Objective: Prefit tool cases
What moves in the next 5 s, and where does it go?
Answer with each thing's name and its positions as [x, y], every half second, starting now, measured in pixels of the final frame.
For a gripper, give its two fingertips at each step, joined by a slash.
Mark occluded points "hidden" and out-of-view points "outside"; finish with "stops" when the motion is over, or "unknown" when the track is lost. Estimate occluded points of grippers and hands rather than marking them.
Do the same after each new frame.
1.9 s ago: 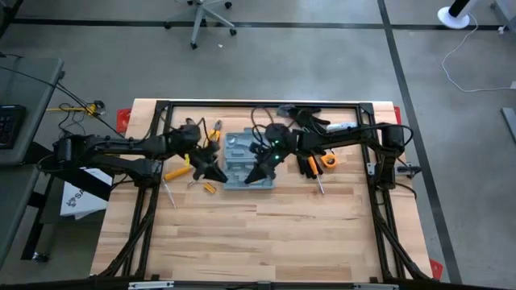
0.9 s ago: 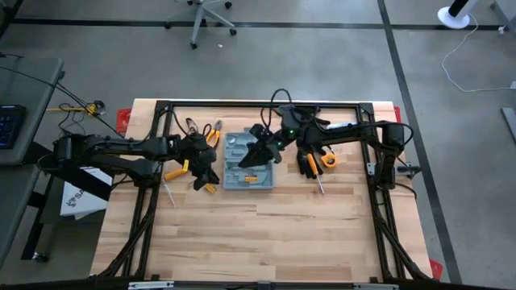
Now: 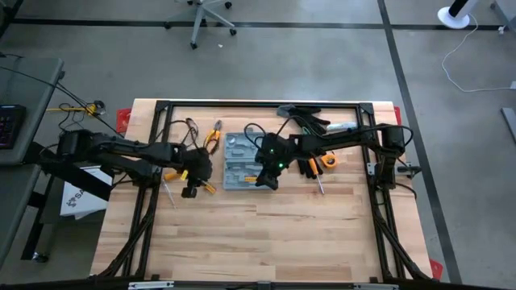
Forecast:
robot's left gripper: [207, 182]/[206, 185] [214, 178]/[211, 185] [217, 178]/[213, 185] [216, 179]/[212, 186] [215, 179]/[215, 186] [219, 178]/[220, 184] [218, 180]/[218, 181] [216, 178]/[217, 183] stops
robot's right gripper: [256, 185]/[257, 181] [257, 184]/[257, 180] [257, 184]/[258, 180] [258, 186]/[259, 182] [259, 185]/[261, 182] [257, 187]/[259, 183] [258, 188]/[260, 185] [258, 189]/[260, 185] [259, 189]/[261, 185] [259, 181]/[261, 177] [261, 176]/[263, 172]

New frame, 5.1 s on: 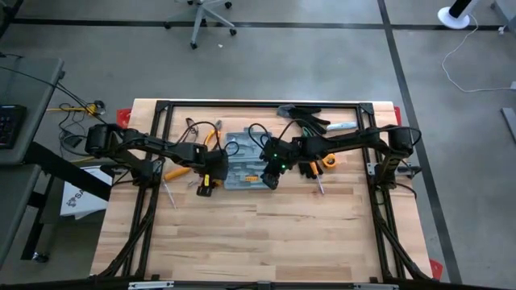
orange bit holder: [216, 182] hidden hidden hidden hidden hidden [233, 178] stops
robot's left gripper: [218, 177]/[215, 186] [215, 180]/[215, 183] [215, 176]/[215, 180] [214, 175]/[214, 178] [218, 170]/[218, 173] [235, 171]/[236, 174] [235, 176]/[236, 180] [233, 174]/[234, 178] stops
robot's right gripper: [262, 176]/[264, 172] [264, 177]/[267, 172] [265, 179]/[267, 174] [263, 178]/[266, 174] [263, 176]/[266, 172] [261, 174]/[263, 170] [257, 172]/[259, 168] [250, 177]/[252, 173] [243, 172]/[245, 169] [234, 177]/[236, 173] [235, 174]/[237, 170]

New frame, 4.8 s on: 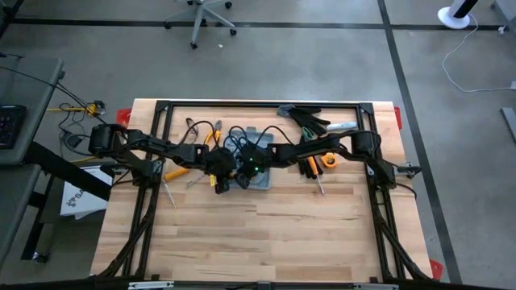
orange bit holder: [231, 175] [232, 175] [231, 175] [231, 176] [231, 176] [237, 178] [238, 179] [238, 179] [238, 180] [240, 180] hidden
robot's left gripper: [231, 173]/[232, 177] [231, 173]/[232, 178] [231, 171]/[233, 178] [217, 168]/[219, 174] [216, 174]/[217, 178] [229, 185]/[229, 185] [230, 184]/[230, 184] [231, 183]/[231, 183] [231, 183]/[231, 183] [231, 184]/[231, 184] [227, 181]/[227, 181]
robot's right gripper: [235, 175]/[237, 172] [238, 176]/[241, 172] [238, 176]/[241, 173] [237, 175]/[240, 172] [237, 180]/[240, 176] [241, 181]/[244, 177] [243, 178]/[243, 178] [242, 173]/[242, 173] [242, 179]/[242, 179] [243, 172]/[243, 172] [250, 175]/[250, 175]

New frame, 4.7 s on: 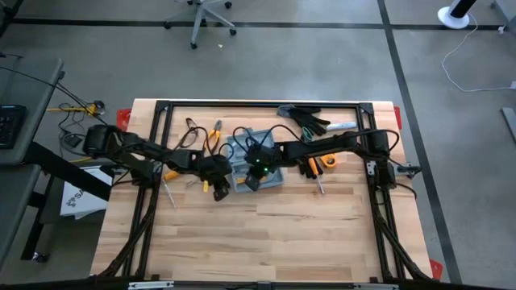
robot's left gripper: [230, 187]/[230, 187] [230, 177]/[230, 177] [245, 179]/[245, 179] [246, 184]/[246, 184] [245, 178]/[245, 178] [220, 163]/[220, 163] [206, 164]/[207, 166] [198, 166]/[201, 173] [195, 173]/[200, 179] [191, 179]/[194, 182] [197, 181]/[197, 182]
robot's right gripper: [248, 173]/[248, 173] [255, 177]/[255, 177] [259, 176]/[259, 176] [265, 181]/[265, 181] [264, 172]/[264, 172] [266, 168]/[266, 168] [273, 167]/[273, 167] [274, 167]/[274, 167] stops

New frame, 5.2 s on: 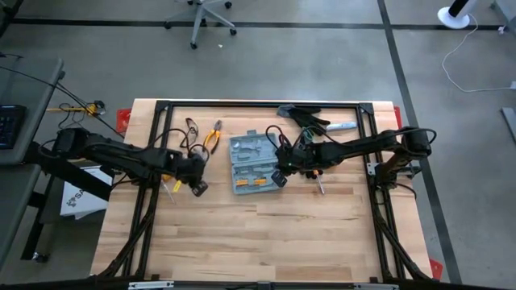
orange-handled bit driver: [316, 174] [316, 174] [316, 174] [316, 173] [316, 172] [310, 172] [280, 173] [257, 180] [255, 186] stops
robot's left gripper: [201, 181]/[202, 181] [209, 176]/[209, 177] [205, 175]/[206, 175] [206, 173]/[209, 177] [206, 171]/[209, 175] [207, 171]/[210, 176] [212, 172]/[214, 178] [212, 171]/[214, 176] stops
robot's right gripper: [277, 166]/[277, 166] [287, 157]/[287, 157] [310, 158]/[310, 157] [314, 180]/[321, 177] [320, 178]/[322, 178] [312, 179]/[312, 179] [284, 176]/[284, 176] [265, 186]/[265, 186] [263, 186]/[263, 185] [261, 185]/[261, 184] [260, 184]/[260, 182]

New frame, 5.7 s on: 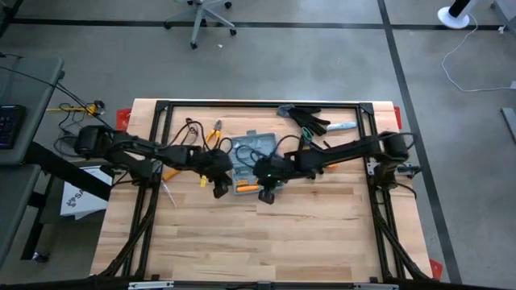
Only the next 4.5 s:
robot's left gripper: [232, 182]/[232, 183] [252, 164]/[253, 165] [253, 157]/[253, 158] [253, 156]/[253, 157] [253, 156]/[253, 157] [249, 163]/[249, 165] [242, 181]/[242, 181] [246, 191]/[246, 191] stops
robot's right gripper: [259, 181]/[259, 181] [280, 157]/[280, 157] [287, 151]/[287, 151] [287, 151]/[287, 151] [287, 151]/[287, 151] [286, 150]/[286, 150] [276, 168]/[276, 168] [267, 185]/[267, 185] [271, 188]/[271, 188] [273, 186]/[273, 186]

